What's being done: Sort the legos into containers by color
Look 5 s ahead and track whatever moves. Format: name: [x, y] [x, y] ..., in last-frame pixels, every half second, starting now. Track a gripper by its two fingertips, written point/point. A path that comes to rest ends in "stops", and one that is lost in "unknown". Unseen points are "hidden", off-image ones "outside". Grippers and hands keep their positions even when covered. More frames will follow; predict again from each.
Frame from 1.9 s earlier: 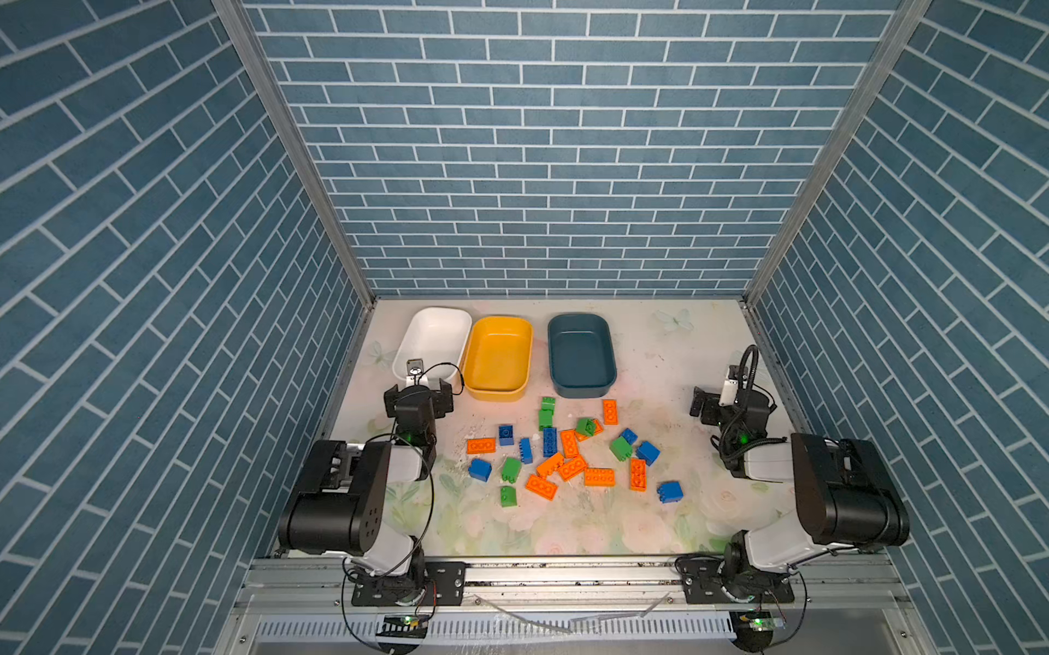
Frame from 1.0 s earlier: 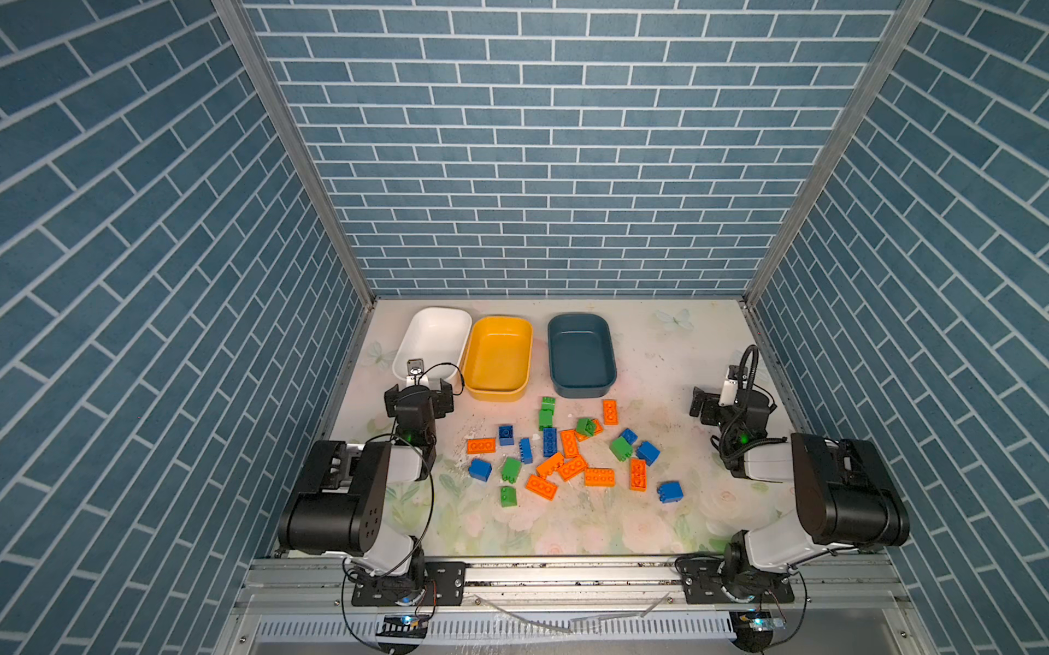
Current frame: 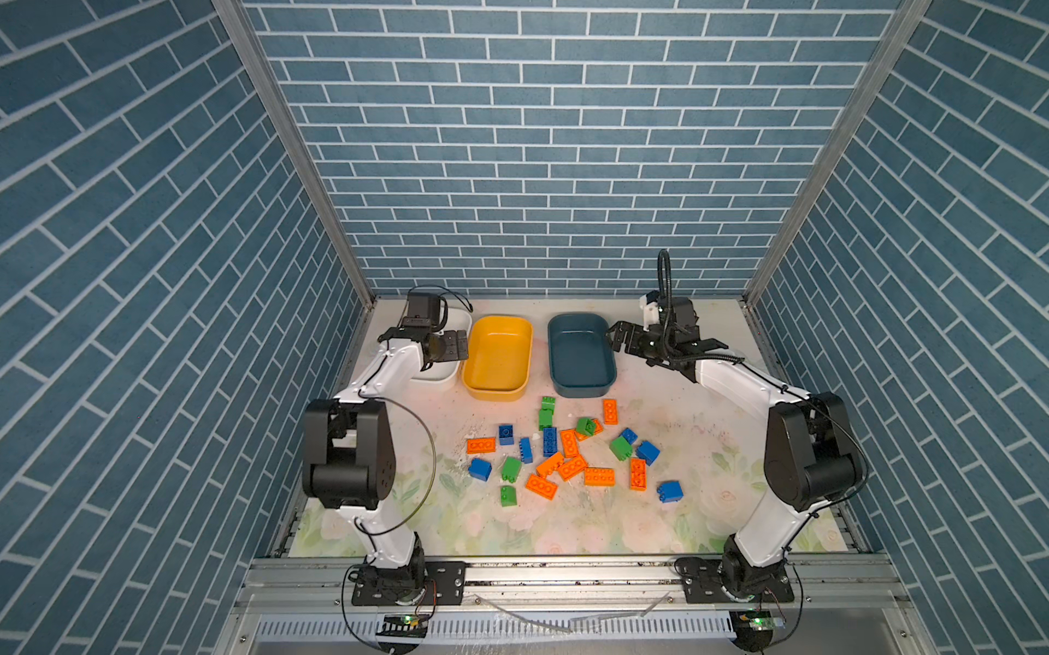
white plastic bin: [434, 346] [450, 347] [466, 348] [477, 350] [486, 351] [496, 352] stops
yellow plastic bin: [498, 357] [513, 359] [528, 361] [540, 361] [552, 360] [563, 359] stops
dark teal plastic bin: [582, 354] [589, 355] [597, 357] [607, 357] [618, 358] [629, 359] stops
robot's left gripper: [424, 351]/[462, 347] [458, 361]/[476, 361] [490, 363]/[497, 364] [516, 365]/[523, 365] [529, 364]/[537, 364] [527, 370]/[543, 368] [531, 374]/[553, 370] [514, 364]/[552, 356] [498, 366]/[538, 359] [495, 368]/[535, 361] [503, 369]/[543, 368]
robot's right gripper: [606, 334]/[636, 342] [606, 339]/[637, 347] [607, 337]/[639, 345] [603, 345]/[635, 353] [597, 366]/[628, 372] [588, 359]/[615, 365] [602, 366]/[632, 371] [612, 400]/[640, 404] [603, 420]/[626, 420] [607, 422]/[619, 421] [612, 408]/[624, 405]

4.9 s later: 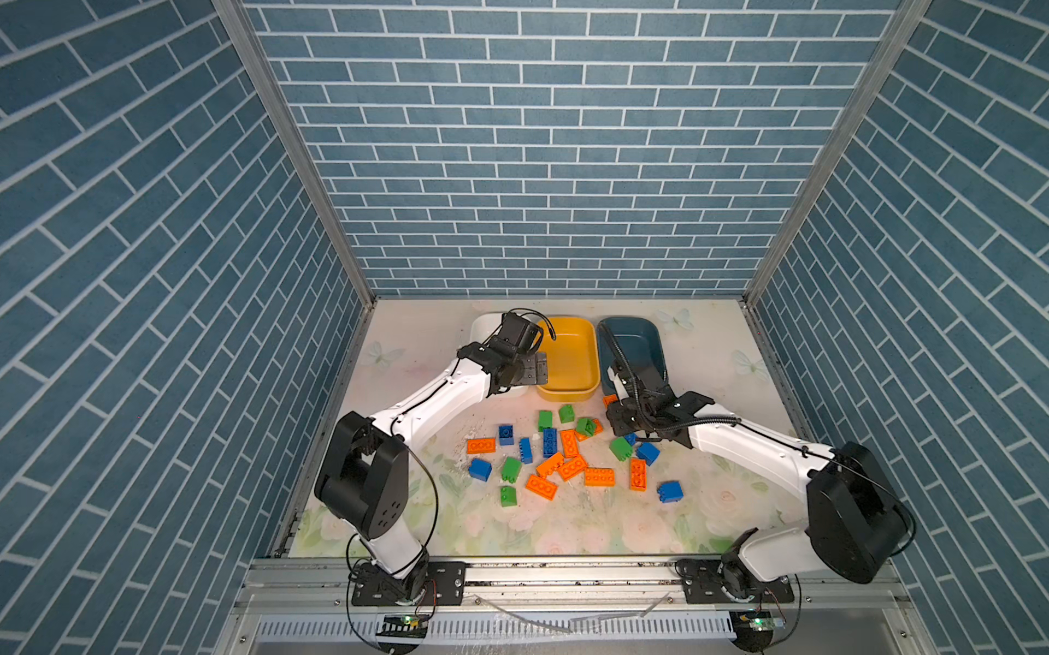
orange lego brick: [615, 404] hidden hidden hidden hidden hidden hidden hidden hidden [621, 370] [621, 370]
green lego brick: [585, 426] [585, 426] [585, 426] [585, 426] [584, 426] [581, 417] [570, 374] hidden hidden [580, 360] [580, 360]
robot's left gripper: [500, 371]/[540, 369] [519, 371]/[559, 380] [521, 382]/[560, 392] [492, 386]/[533, 384] [481, 395]/[522, 389] [480, 398]/[521, 392] [475, 412]/[516, 405] [473, 416]/[513, 407] [486, 433]/[521, 427] [500, 437]/[519, 435] [499, 435]/[512, 433]
robot's right gripper: [609, 414]/[621, 411] [628, 372]/[640, 372] [611, 373]/[634, 369] [584, 432]/[595, 410] [580, 441]/[584, 421] [578, 432]/[581, 419] [560, 375]/[567, 364] [559, 369]/[577, 337] [563, 388]/[580, 350] [570, 421]/[593, 385] [573, 435]/[595, 398]

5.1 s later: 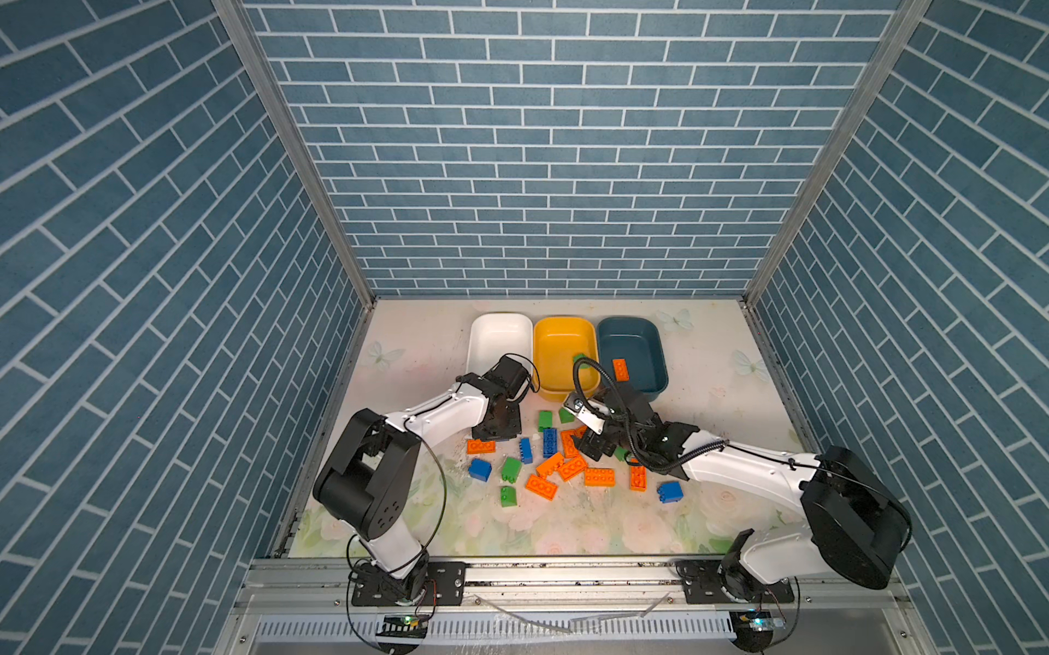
green lego brick: [621, 447] [621, 447] [621, 447] [621, 447] hidden hidden hidden hidden hidden hidden [569, 360]
robot's left gripper: [496, 434]/[509, 432] [497, 378]/[511, 377] [490, 343]/[503, 341] [494, 338]/[524, 333] [498, 338]/[534, 328] [497, 348]/[533, 338] [496, 353]/[531, 342] [496, 366]/[535, 358] [484, 366]/[524, 357] [494, 375]/[533, 366] [513, 376]/[552, 369]
robot's right gripper: [572, 437]/[593, 399] [570, 436]/[588, 396] [569, 428]/[591, 392] [585, 404]/[621, 383] [608, 434]/[634, 426] [606, 451]/[627, 444] [604, 452]/[619, 447] [599, 435]/[612, 429] [571, 378]/[583, 374] [567, 365]/[590, 357] [613, 438]/[640, 435]

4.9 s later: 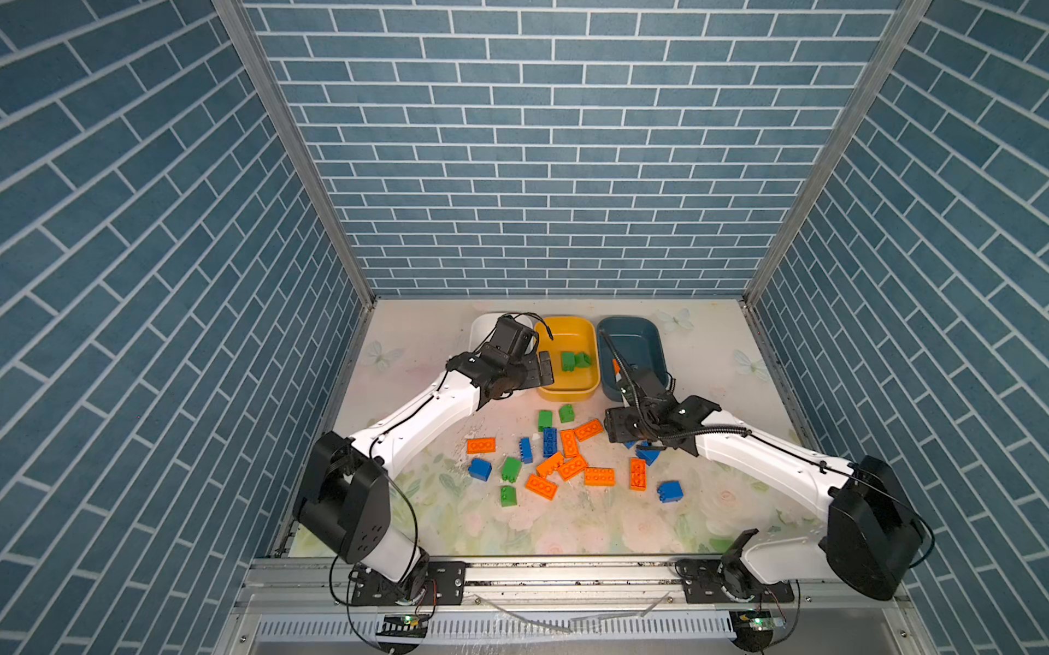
orange lego brick: [638, 475] hidden hidden hidden [624, 396] hidden hidden [618, 360] stops
robot's left gripper: [510, 376]/[550, 368] [516, 378]/[555, 371] [522, 380]/[560, 373] [518, 379]/[557, 372] [510, 376]/[549, 369] [502, 377]/[542, 371] [495, 378]/[536, 373] [490, 379]/[531, 372] [475, 385]/[516, 374] [469, 388]/[509, 375] [466, 390]/[506, 375]
robot's right gripper: [606, 424]/[634, 420] [624, 473]/[650, 471] [623, 477]/[643, 477] [624, 473]/[637, 469] [617, 392]/[630, 390] [613, 359]/[627, 357] [609, 357]/[639, 352] [590, 409]/[613, 383] [588, 453]/[593, 417] [589, 449]/[587, 419] [589, 444]/[587, 427]

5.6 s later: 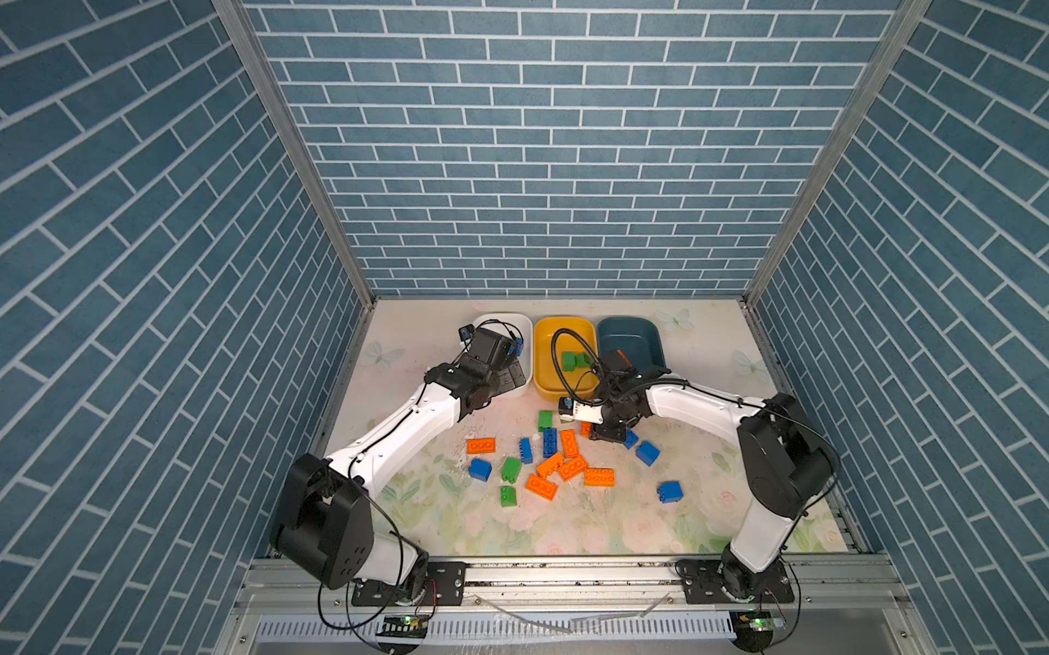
orange lego brick: [592, 427] [615, 380] [632, 350] stops
narrow blue lego brick: [526, 450] [526, 450] [526, 450] [526, 450] [526, 450] [527, 450] [527, 446] hidden hidden [490, 375] [487, 376]
robot's left gripper: [475, 385]/[514, 370] [476, 384]/[515, 368] [479, 387]/[518, 374] [477, 400]/[516, 387] [507, 431]/[542, 428] [517, 448]/[533, 446] [523, 444]/[533, 443] [522, 392]/[532, 391] [500, 351]/[509, 348] [496, 338]/[518, 330] [484, 341]/[520, 327]
robot's right gripper: [593, 438]/[593, 425] [608, 372]/[615, 363] [622, 345]/[635, 342] [619, 337]/[653, 337] [638, 345]/[676, 345] [658, 342]/[700, 345] [657, 343]/[699, 346] [636, 360]/[674, 358] [619, 370]/[655, 362] [593, 393]/[626, 378] [574, 436]/[593, 408]

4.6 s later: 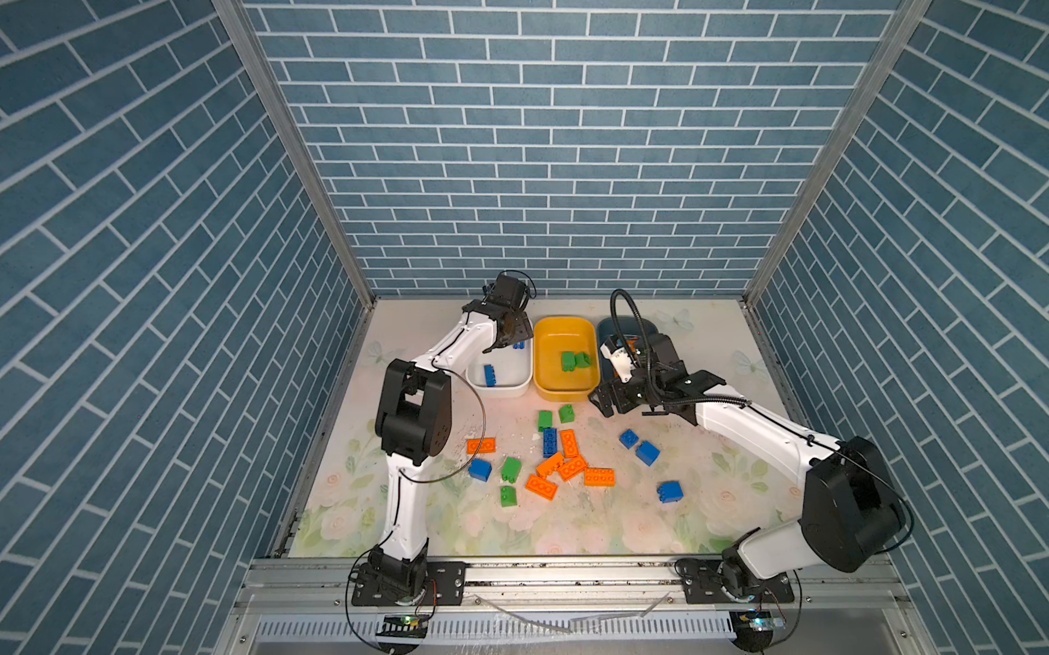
orange lego brick: [600, 477] [600, 477] [600, 477] [600, 481] [601, 480] hidden hidden [640, 347] [643, 368] stops
robot's left gripper: [492, 341]/[522, 331] [482, 347]/[518, 331] [467, 375]/[503, 356] [446, 396]/[481, 372] [449, 400]/[483, 375] [453, 401]/[487, 377] [457, 401]/[490, 377] [458, 402]/[493, 380] [463, 404]/[500, 386] [508, 398]/[545, 398] [533, 415]/[559, 417]
robot's right gripper: [589, 398]/[620, 381] [576, 448]/[592, 419] [596, 497]/[598, 461] [600, 500]/[597, 475] [600, 485]/[598, 471] [598, 442]/[599, 427] [613, 373]/[621, 362] [632, 342]/[645, 336] [629, 337]/[667, 329] [641, 346]/[681, 344] [649, 344]/[690, 343]

